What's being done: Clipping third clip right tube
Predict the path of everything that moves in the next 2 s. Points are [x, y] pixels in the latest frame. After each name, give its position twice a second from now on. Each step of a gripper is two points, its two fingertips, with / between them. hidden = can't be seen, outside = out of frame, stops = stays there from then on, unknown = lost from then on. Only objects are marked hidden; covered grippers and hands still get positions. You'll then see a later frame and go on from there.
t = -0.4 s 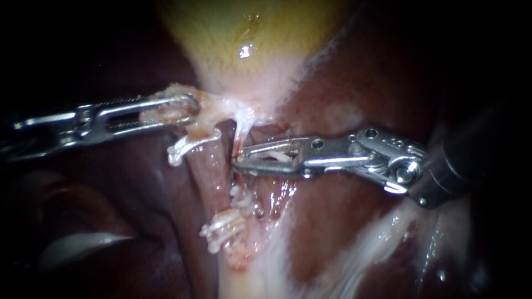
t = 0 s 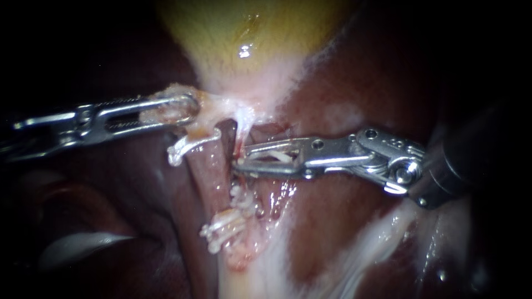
white surgical clip: [266, 159] [265, 163] [257, 167] [254, 169] [252, 162]
thin reddish tube: [239, 154] [246, 156] stops
right gripper: [240, 153]/[234, 169] [239, 143]/[235, 183] [231, 147]/[227, 188] [226, 149]/[222, 192] [223, 142]/[220, 182]

